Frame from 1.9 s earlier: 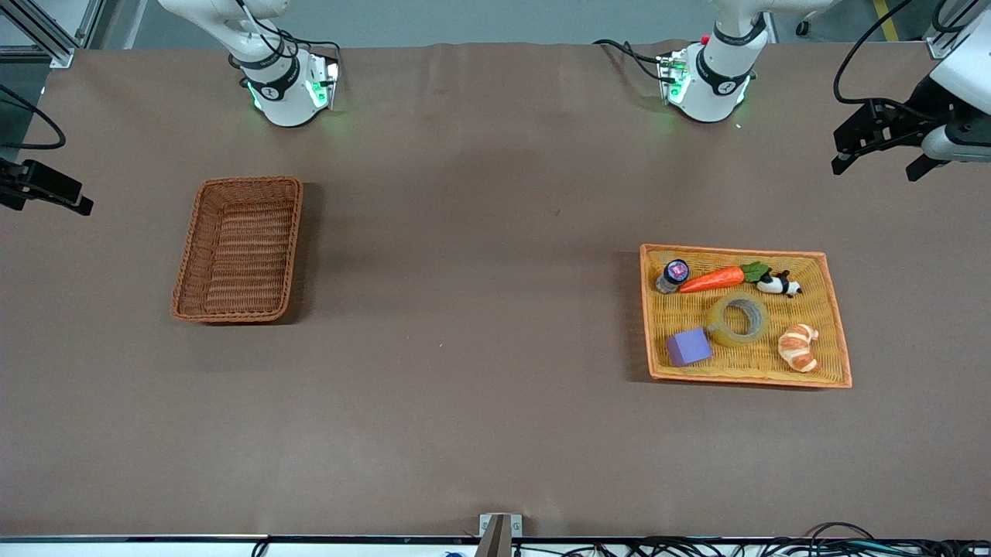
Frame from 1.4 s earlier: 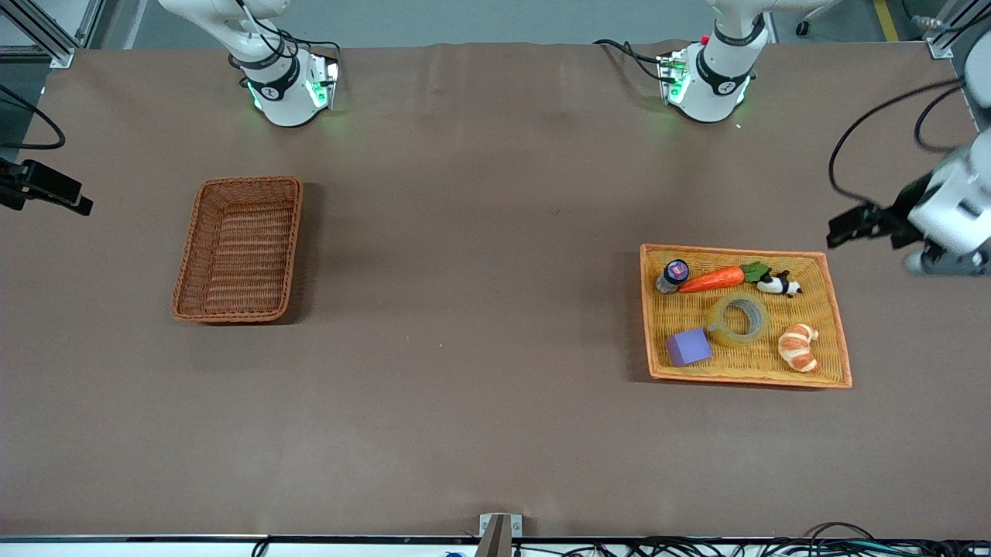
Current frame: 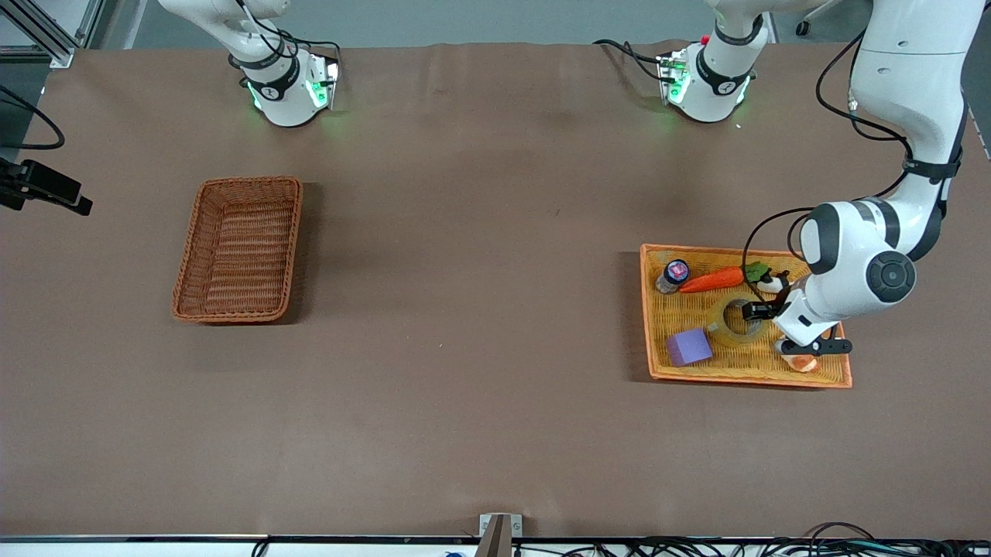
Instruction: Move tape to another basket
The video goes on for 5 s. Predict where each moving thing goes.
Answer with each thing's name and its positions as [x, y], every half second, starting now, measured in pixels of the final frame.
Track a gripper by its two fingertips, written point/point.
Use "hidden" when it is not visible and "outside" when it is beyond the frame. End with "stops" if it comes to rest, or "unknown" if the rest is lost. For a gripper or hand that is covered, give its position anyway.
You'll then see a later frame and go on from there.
yellow tape roll: [739, 320] [679, 308] [620, 297] [560, 285] [482, 280] [463, 273] stops
robot's left gripper: [748, 317]/[778, 316] [752, 323]/[762, 323] [733, 300]/[744, 300] [581, 280]/[591, 278] [486, 276]/[495, 274] [474, 269]/[488, 266] [544, 320]/[591, 304] [717, 284]/[780, 270] [804, 249]/[872, 247] [835, 217]/[902, 215] [834, 212]/[900, 211]
robot's right gripper: [25, 204]/[87, 209] [25, 204]/[87, 209] [24, 204]/[86, 209] [22, 203]/[84, 209] [22, 203]/[84, 209] [30, 205]/[91, 209] [138, 233]/[198, 226] [327, 267]/[378, 267] [416, 275]/[459, 277] [430, 270]/[469, 270] [432, 272]/[470, 270]

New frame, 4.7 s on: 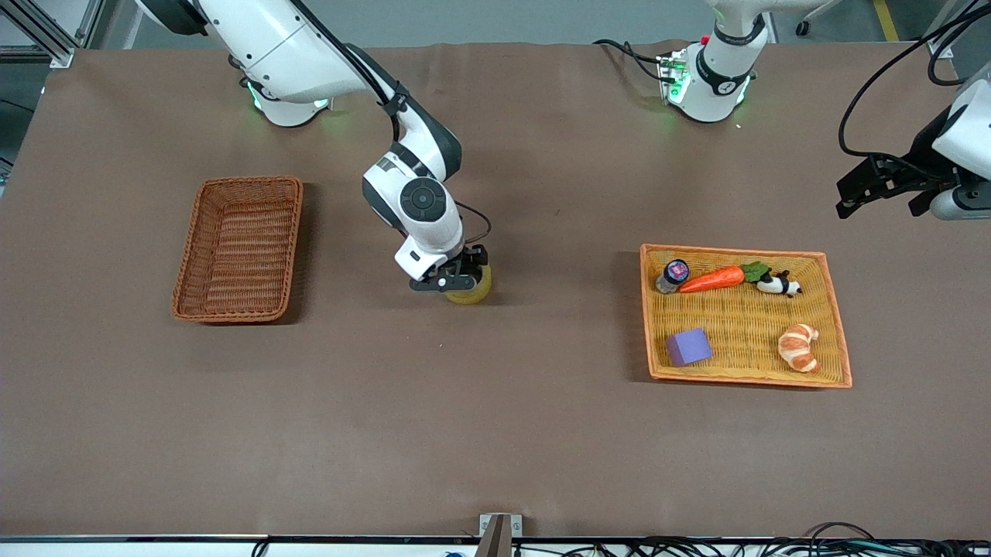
yellow tape roll: [465, 277] [465, 277] [465, 278] [420, 275] [305, 262] [240, 253] [238, 248] [248, 253] stops
robot's left gripper: [842, 214]/[909, 211] [831, 209]/[896, 210] [837, 204]/[903, 206] [840, 203]/[906, 205] [847, 204]/[912, 204] [848, 210]/[914, 210] [845, 215]/[910, 215] [844, 220]/[908, 221] [844, 220]/[909, 221] [853, 223]/[918, 226] [870, 225]/[940, 227]
robot's right gripper: [434, 267]/[473, 266] [433, 274]/[468, 272] [443, 278]/[451, 278] [412, 273]/[422, 276] [260, 259]/[272, 261] [199, 254]/[210, 254] [211, 250]/[221, 249] [221, 255]/[231, 255] [217, 255]/[240, 254] [138, 252]/[186, 254] [40, 216]/[99, 221]

